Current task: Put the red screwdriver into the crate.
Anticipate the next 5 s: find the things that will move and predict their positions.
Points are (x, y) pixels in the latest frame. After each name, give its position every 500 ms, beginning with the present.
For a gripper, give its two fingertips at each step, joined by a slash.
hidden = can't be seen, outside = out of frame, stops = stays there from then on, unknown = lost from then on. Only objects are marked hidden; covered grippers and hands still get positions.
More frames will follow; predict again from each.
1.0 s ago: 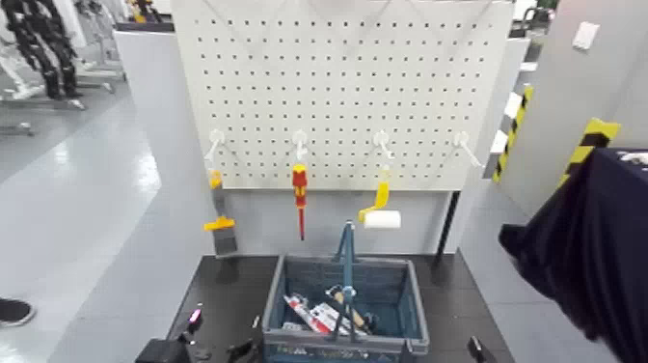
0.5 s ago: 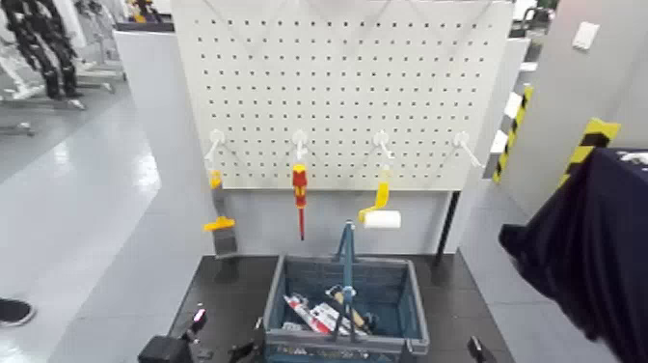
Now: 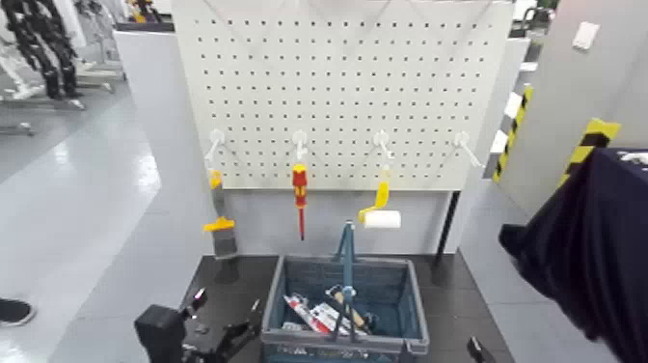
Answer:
robot's left gripper: (206, 296)/(259, 307) (212, 267)/(260, 282) (226, 241)/(271, 260) (243, 224)/(285, 245) (253, 209)/(291, 231) (261, 194)/(297, 217) (278, 185)/(311, 209) (281, 177)/(312, 199) (297, 181)/(310, 189) (300, 181)/(308, 185) (307, 183)/(315, 188)
robot's right gripper: (406, 348)/(471, 344) (405, 348)/(470, 344) (404, 347)/(469, 343) (403, 347)/(467, 343) (402, 347)/(466, 343) (400, 346)/(464, 343) (397, 345)/(461, 341) stops

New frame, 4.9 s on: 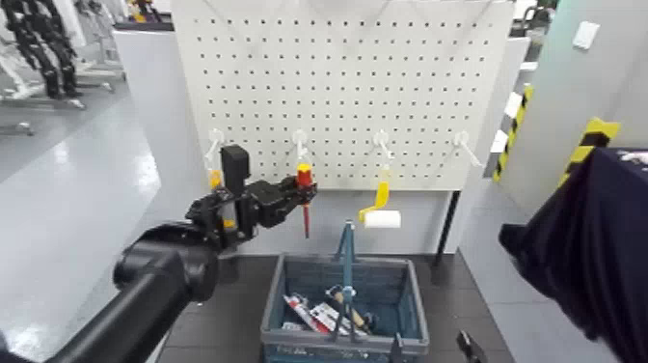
red screwdriver: (306, 197) (304, 195) (299, 207) (305, 241) (312, 270) (315, 287) (315, 295) (315, 303) stops
robot's left gripper: (306, 182)/(314, 187) (305, 181)/(313, 186) (299, 191)/(308, 195) (303, 227)/(312, 230) (309, 258)/(317, 259) (309, 272)/(318, 271) (290, 270)/(319, 267) (263, 262)/(303, 262) (238, 269)/(286, 275) (202, 300)/(259, 309) (183, 327)/(246, 331)

